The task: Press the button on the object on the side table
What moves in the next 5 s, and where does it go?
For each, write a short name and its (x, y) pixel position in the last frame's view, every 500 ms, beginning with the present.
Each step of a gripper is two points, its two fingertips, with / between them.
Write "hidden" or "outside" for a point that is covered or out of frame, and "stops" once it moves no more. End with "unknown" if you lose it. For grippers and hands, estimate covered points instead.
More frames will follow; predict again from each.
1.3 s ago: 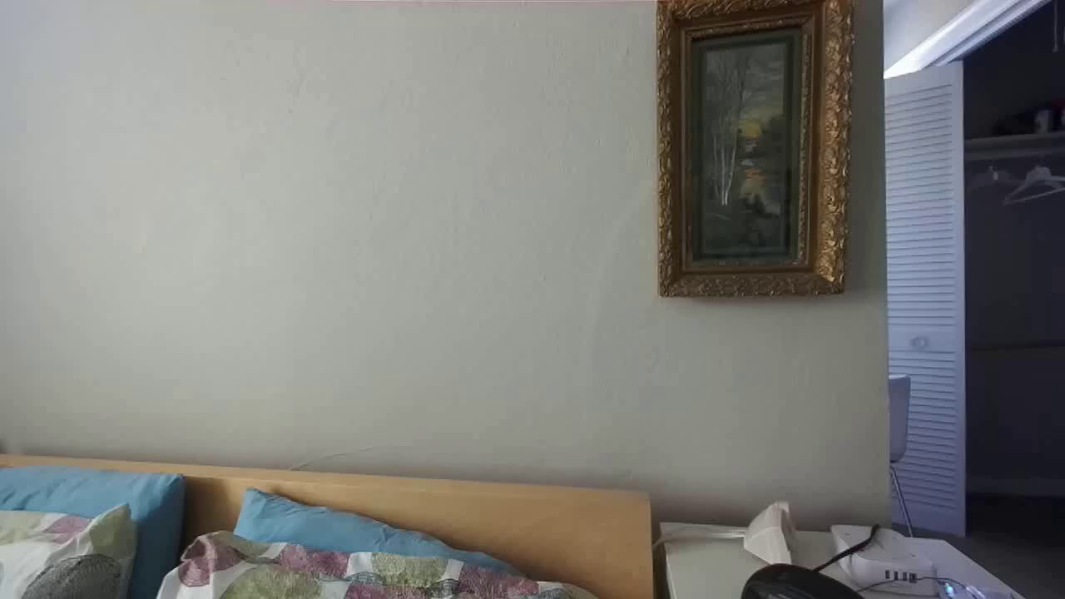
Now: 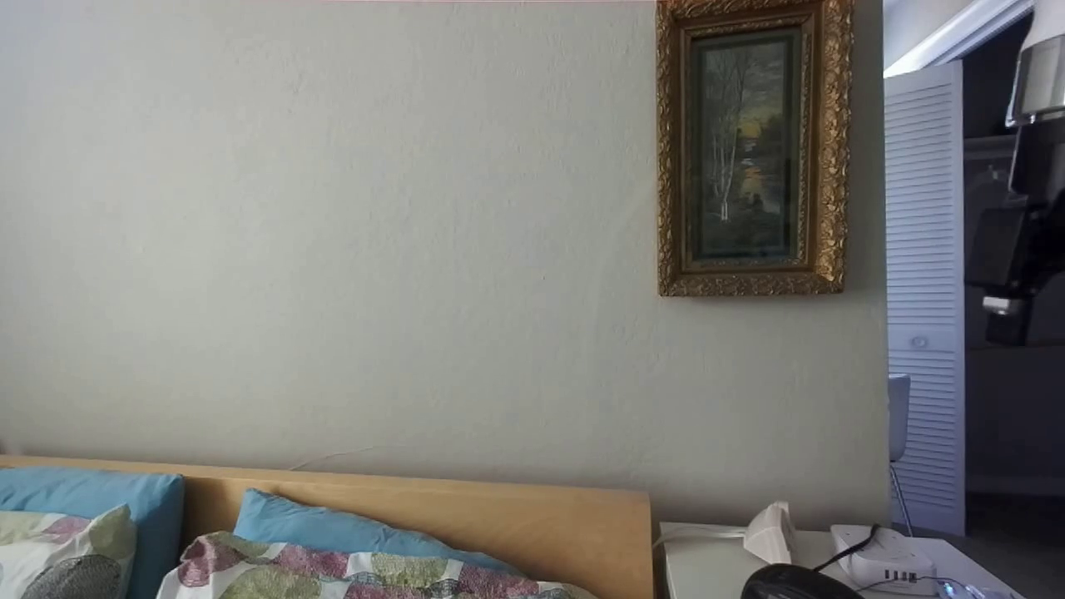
gripper: outside/(1011, 340) (974, 367)/(887, 370) (909, 394)/(827, 395) (885, 410)/(806, 409) (883, 421)/(804, 421) (856, 443)/(783, 441) (832, 468)/(765, 466) (813, 499)/(750, 494) (800, 516)/(742, 509) (800, 531)/(744, 522) (802, 539)/(747, 529)

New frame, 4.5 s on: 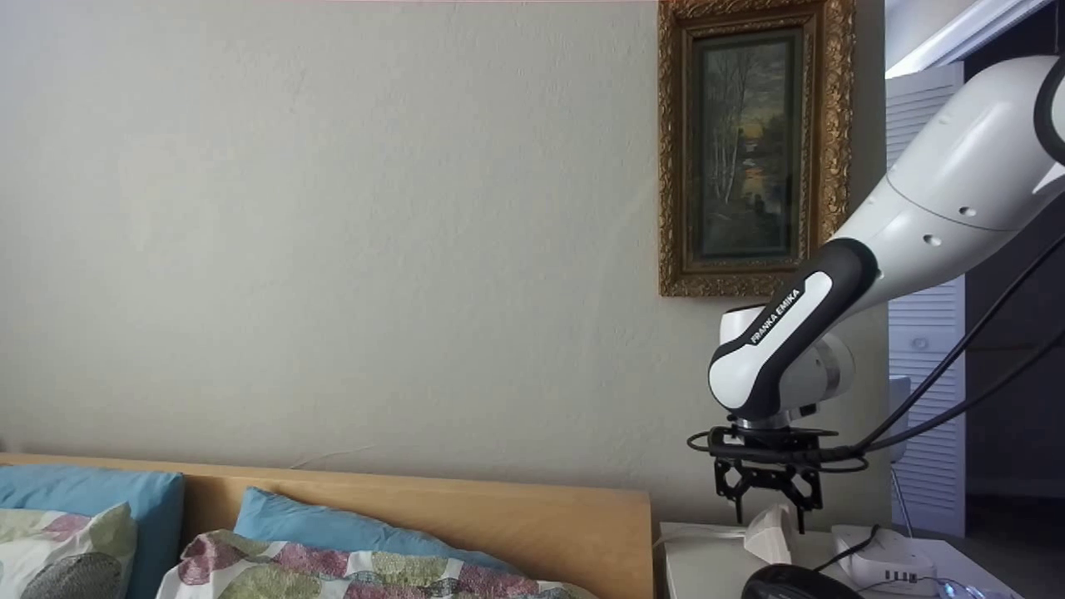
gripper: (799, 530)/(743, 521) (802, 539)/(747, 529) (803, 544)/(748, 533) (799, 546)/(749, 536) (797, 548)/(747, 537) (790, 546)/(745, 536) (781, 543)/(745, 534) (791, 542)/(741, 528) (798, 509)/(736, 499) (823, 472)/(761, 472) (841, 426)/(773, 438)

